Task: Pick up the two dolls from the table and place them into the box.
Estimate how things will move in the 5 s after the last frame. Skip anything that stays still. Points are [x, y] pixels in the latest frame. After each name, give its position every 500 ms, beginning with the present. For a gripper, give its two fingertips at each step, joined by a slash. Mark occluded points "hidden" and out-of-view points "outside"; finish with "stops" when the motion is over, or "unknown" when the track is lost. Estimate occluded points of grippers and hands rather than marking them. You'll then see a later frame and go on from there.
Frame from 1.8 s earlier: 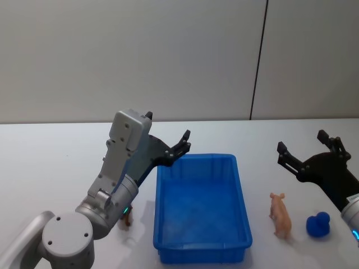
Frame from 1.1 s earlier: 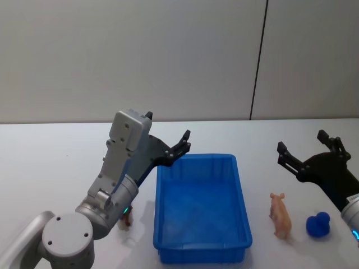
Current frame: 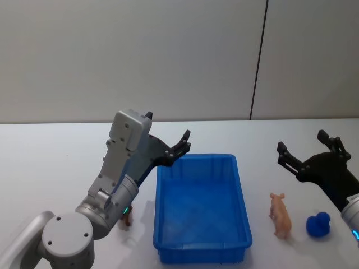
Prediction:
blue toy duck: [318, 225] [318, 225] [318, 225] [318, 225] [318, 225] [319, 227] [320, 229] [319, 230] [321, 221] [327, 205] [313, 183]
robot's right gripper: [281, 147]/[318, 136] [297, 149]/[335, 138] [341, 175]/outside [347, 214]/outside [332, 231]/outside [314, 231]/[347, 215] [300, 231]/[331, 216] [300, 227]/[318, 218] [301, 226]/[315, 219] [310, 200]/[319, 196] [307, 156]/[314, 153]

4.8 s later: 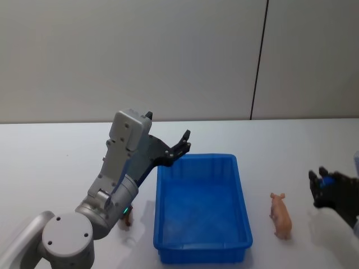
blue toy duck: [328, 185] [291, 179] [255, 173] [207, 191] [183, 208] [182, 190] [180, 203] [178, 204] stops
robot's right gripper: [311, 174]/[319, 172] [291, 140]/[296, 137] [247, 149]/[251, 146] [188, 188]/[194, 182] [161, 208]/[180, 190] [175, 202]/[204, 177] [232, 174]/[263, 155] [268, 184]/[299, 168] [293, 207]/[326, 192] [290, 214]/[324, 200] [278, 219]/[310, 206]

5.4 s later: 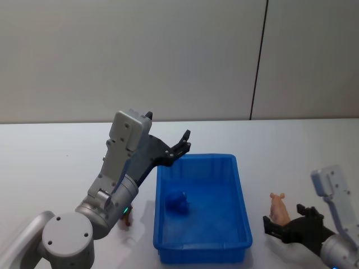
pink toy pig: [280, 216] [277, 213] [274, 208] [271, 202] [268, 175] [250, 157] [223, 170] [205, 214] stops
robot's right gripper: [265, 222]/[296, 209] [257, 222]/[282, 212] [261, 220]/[273, 216] [262, 214]/[274, 210] [260, 186]/[272, 181] [241, 170]/[252, 164] [212, 175]/[226, 163] [184, 192]/[204, 167] [193, 184]/[214, 159] [223, 169]/[248, 146] [261, 156]/[290, 138]

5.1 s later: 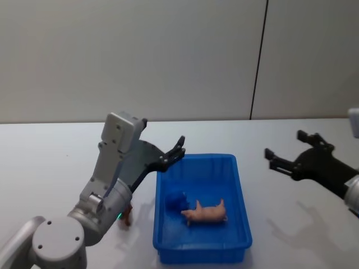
brown toy lion: [125, 206] [125, 206] [125, 206] [125, 206] [125, 206] [125, 206] [125, 206] [125, 206] [123, 203] [121, 192] [128, 164]
robot's left gripper: [144, 121]/[180, 138] [123, 147]/[160, 160] [116, 174]/[151, 183] [113, 186]/[147, 193] [105, 194]/[139, 198] [106, 195]/[138, 197] [106, 198]/[139, 199] [109, 198]/[138, 199] [115, 198]/[132, 199] [113, 190]/[130, 191] [119, 158]/[136, 160]
robot's right gripper: [269, 154]/[300, 136] [313, 145]/[349, 132] [349, 140]/outside outside outside stops

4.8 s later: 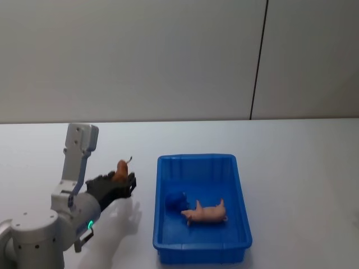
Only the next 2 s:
brown toy lion: [120, 178] [140, 144] [173, 135] [204, 170] [214, 190]
robot's left gripper: [114, 173]/[130, 174] [135, 139]/[151, 142] [168, 131]/[183, 134] [196, 147]/[213, 151] [197, 147]/[224, 155]

